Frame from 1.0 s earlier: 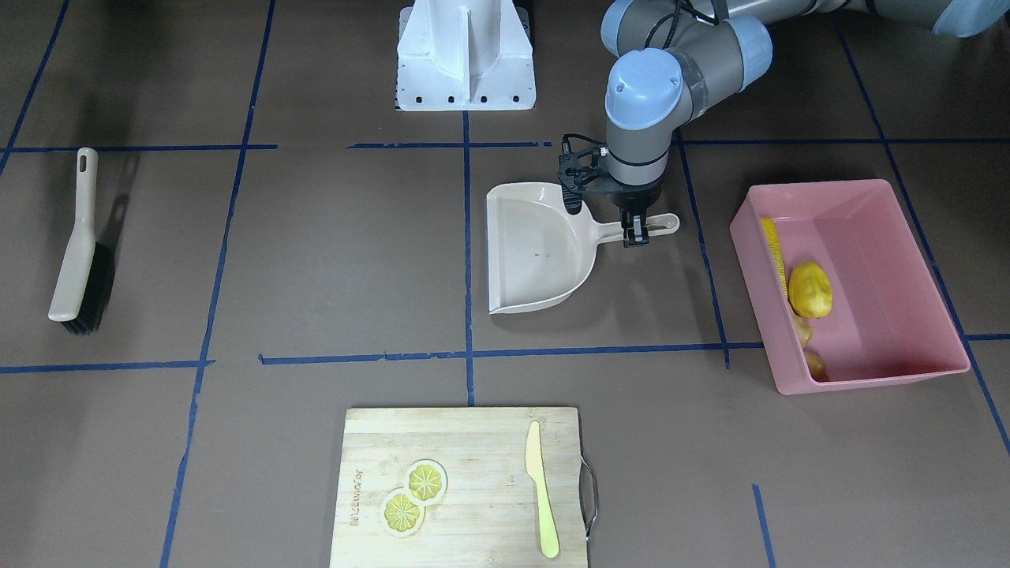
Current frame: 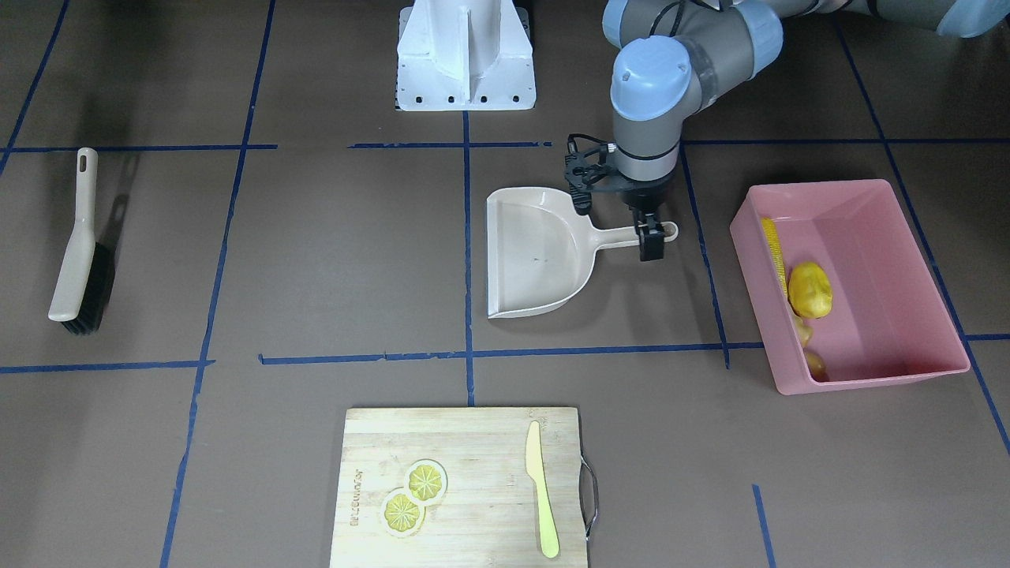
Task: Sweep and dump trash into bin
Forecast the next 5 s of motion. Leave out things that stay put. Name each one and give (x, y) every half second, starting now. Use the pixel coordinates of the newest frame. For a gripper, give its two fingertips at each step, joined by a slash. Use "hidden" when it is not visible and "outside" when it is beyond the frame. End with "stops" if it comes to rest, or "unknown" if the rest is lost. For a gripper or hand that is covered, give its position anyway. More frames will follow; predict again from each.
robot's left gripper: (645, 257)/(635, 210) (690, 241)/(664, 195) (803, 241)/(738, 212) (983, 213)/(909, 196) outside outside outside outside stops

